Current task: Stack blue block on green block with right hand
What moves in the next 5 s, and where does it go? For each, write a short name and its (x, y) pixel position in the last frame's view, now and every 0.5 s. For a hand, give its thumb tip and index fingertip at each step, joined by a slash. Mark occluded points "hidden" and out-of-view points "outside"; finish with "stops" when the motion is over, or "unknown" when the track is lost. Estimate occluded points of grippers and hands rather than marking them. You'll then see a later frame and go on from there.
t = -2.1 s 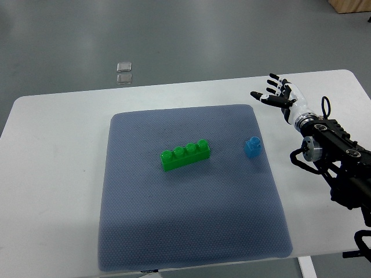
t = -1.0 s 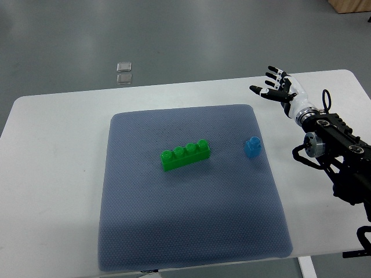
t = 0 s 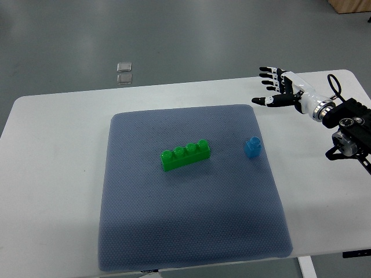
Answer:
small blue block: (253, 147) (253, 147) (253, 147) (253, 147) (252, 147) (252, 147) (252, 146) (252, 145) (253, 144) (236, 125) (206, 115)
right robot hand: (252, 100)/(267, 88) (266, 128)/(260, 96) (272, 148)/(255, 118) (262, 152)/(245, 125) (259, 153)/(244, 130) (257, 153)/(245, 135) (257, 151)/(247, 136) (257, 149)/(248, 138) (257, 148)/(248, 136) (241, 130)/(231, 118) (212, 120)/(200, 108)

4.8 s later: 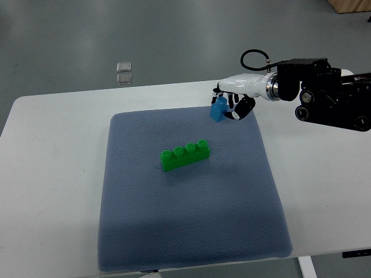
small blue block: (219, 109) (187, 124) (185, 133) (187, 137) (189, 141) (189, 142) stops
right robot hand: (224, 114)/(213, 102) (194, 128)/(180, 117) (191, 136)/(177, 127) (194, 139)/(180, 132) (195, 142)/(181, 135) (195, 143)/(181, 136) (194, 144)/(180, 138) stops

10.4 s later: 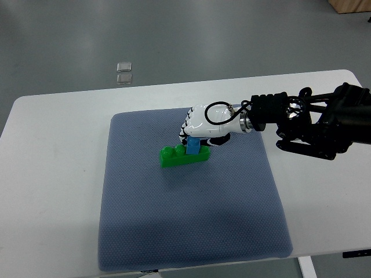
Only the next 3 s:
right robot hand: (200, 142)/(184, 143) (199, 144)/(181, 142) (201, 142)/(181, 138) (209, 118)/(198, 108) (217, 88)/(218, 73) (227, 86)/(246, 72) (252, 85)/(271, 78)

